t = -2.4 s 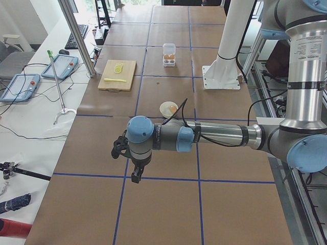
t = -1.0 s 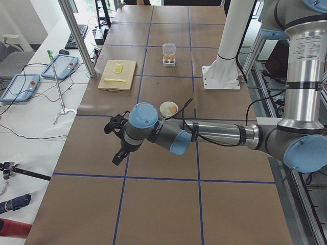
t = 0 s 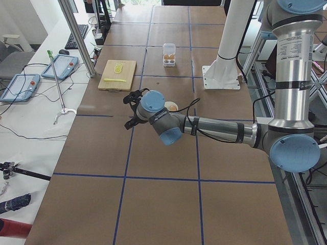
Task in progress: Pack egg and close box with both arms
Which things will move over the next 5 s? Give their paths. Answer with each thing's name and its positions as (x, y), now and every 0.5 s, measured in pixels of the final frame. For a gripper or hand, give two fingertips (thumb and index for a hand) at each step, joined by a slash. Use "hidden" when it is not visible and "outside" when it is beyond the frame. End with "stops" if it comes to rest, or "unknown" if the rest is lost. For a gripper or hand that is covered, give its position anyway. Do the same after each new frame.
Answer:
human hand on the left: outside outside (50, 15)/(49, 18) (46, 28)/(45, 31) (47, 32)/(45, 36) (49, 28)/(48, 32) (35, 35)/(34, 39) outside outside outside outside
robot's left gripper: (130, 126)/(144, 117) (147, 111)/(157, 103) (159, 109)/(167, 103) (162, 109)/(169, 104) (165, 110)/(171, 105) (167, 111)/(173, 107) (168, 113)/(174, 108) (168, 114)/(174, 109) (168, 113)/(173, 109) (164, 98)/(170, 95) (160, 73)/(166, 70)

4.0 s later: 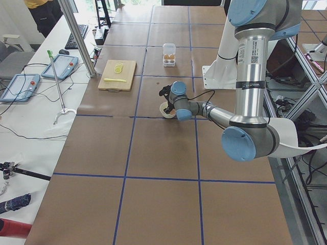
brown egg: (173, 111) hidden hidden hidden (170, 58) (171, 59) (171, 60) (172, 60) hidden hidden hidden
human hand on the left: outside outside outside outside (40, 18)/(39, 22) (28, 26)/(27, 31) (34, 22)/(34, 27) (45, 16)/(45, 20) (48, 14)/(48, 18) (49, 14)/(49, 17) outside
robot's left gripper: (168, 113)/(173, 109) (164, 98)/(170, 95) (160, 73)/(166, 70) (162, 57)/(168, 55) (168, 54)/(174, 51) (168, 56)/(173, 53) (167, 55)/(172, 53) (167, 56)/(172, 53) (166, 56)/(173, 53) (161, 58)/(171, 53) (151, 66)/(161, 61)

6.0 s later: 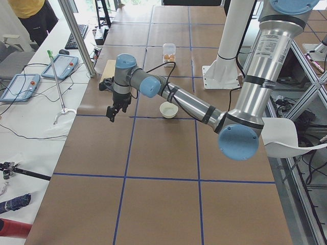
robot's left gripper: (113, 121)/(124, 112) (119, 160)/(127, 145) (128, 172)/(135, 156) (129, 172)/(135, 155) (129, 171)/(135, 154) (129, 170)/(135, 153) (133, 170)/(139, 153) (134, 172)/(140, 155) stops
robot's right gripper: (164, 3)/outside (164, 5)/(163, 2) (164, 19)/(164, 17) (166, 36)/(166, 36) (167, 48)/(167, 48) (165, 49)/(165, 49) (160, 39)/(160, 39) (159, 29)/(159, 26) (160, 17)/(158, 11) (164, 7)/(162, 1) (170, 5)/(169, 0)

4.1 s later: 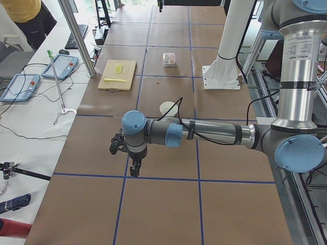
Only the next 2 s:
robot's right gripper: (160, 13)/(159, 7) (166, 6)/(164, 0) (171, 5)/(170, 1) stops

